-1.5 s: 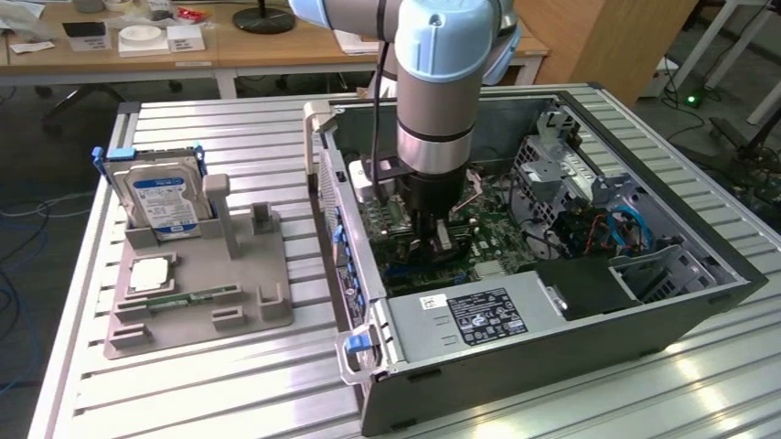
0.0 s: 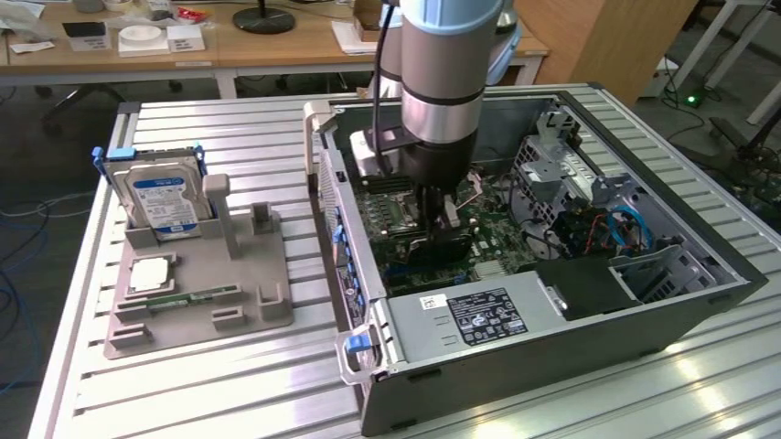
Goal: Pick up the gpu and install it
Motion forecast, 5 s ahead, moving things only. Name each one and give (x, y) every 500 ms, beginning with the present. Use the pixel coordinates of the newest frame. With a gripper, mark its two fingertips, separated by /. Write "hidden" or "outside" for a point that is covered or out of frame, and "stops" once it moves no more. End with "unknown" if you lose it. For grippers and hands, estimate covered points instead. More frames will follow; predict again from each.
gripper: (425, 228)/(433, 246) (427, 224)/(434, 242) (429, 228)/(432, 237) (431, 232)/(431, 233) (431, 232)/(431, 232) (431, 232)/(431, 232) (431, 231)/(431, 232) (425, 233)/(426, 233) (420, 233)/(420, 233) (413, 231)/(413, 232) (408, 230)/(408, 230)

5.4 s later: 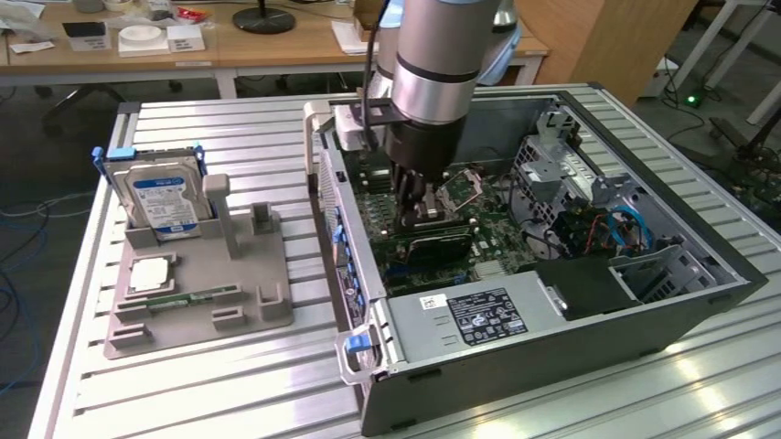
gripper: (402, 231)/(403, 232) (393, 234)/(393, 235) (385, 236)/(385, 236) (384, 233)/(384, 233) (381, 230)/(381, 230) (373, 231)/(374, 231) (369, 232)/(370, 233) (370, 235)/(370, 236) (375, 234)/(375, 234) stops

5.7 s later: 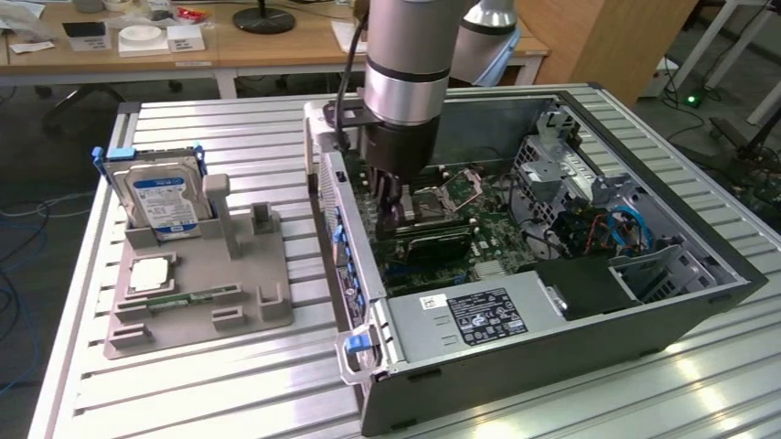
gripper: (384, 237)/(384, 237) (394, 235)/(394, 235) (399, 231)/(399, 232) (409, 230)/(409, 230) (418, 230)/(418, 230) (420, 235)/(420, 236) (420, 235)/(420, 235) (419, 236)/(419, 236) stops

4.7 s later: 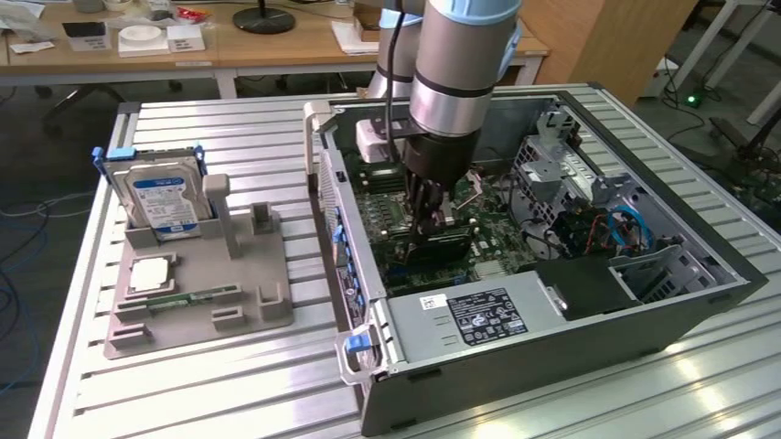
gripper: (417, 240)/(417, 240) (416, 240)/(416, 240) (418, 233)/(418, 233) (414, 231)/(414, 232) (400, 234)/(400, 234) (394, 233)/(394, 233) (387, 231)/(387, 232) (375, 232)/(375, 233) (369, 232)/(369, 232) stops

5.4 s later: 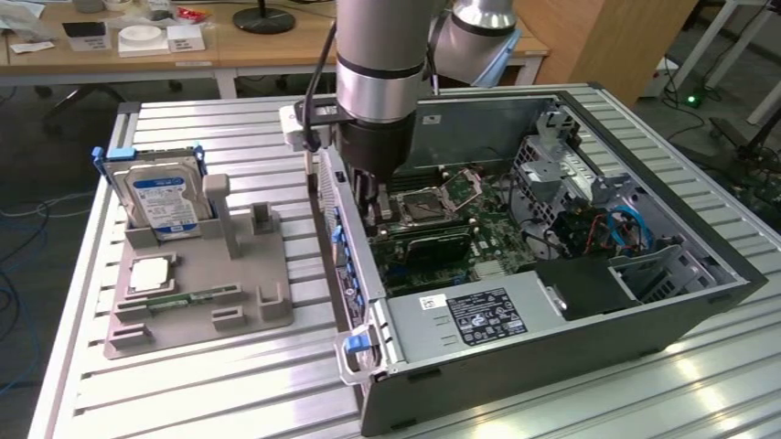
gripper: (364, 234)/(364, 234) (366, 231)/(366, 232) (367, 223)/(367, 224) (367, 223)/(367, 223) (367, 225)/(368, 225) (366, 226)/(366, 226) (365, 227)/(366, 228) (365, 229)/(366, 229) (368, 228)/(368, 229) (375, 227)/(375, 227) (384, 226)/(384, 226)

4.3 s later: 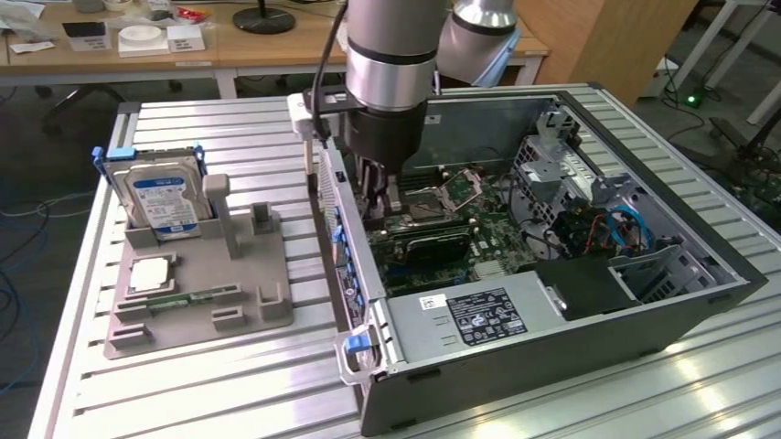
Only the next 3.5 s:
gripper: (372, 228)/(372, 228) (379, 226)/(379, 227) (391, 225)/(391, 225) (405, 223)/(405, 223) (421, 220)/(421, 221) (431, 220)/(431, 220) stops

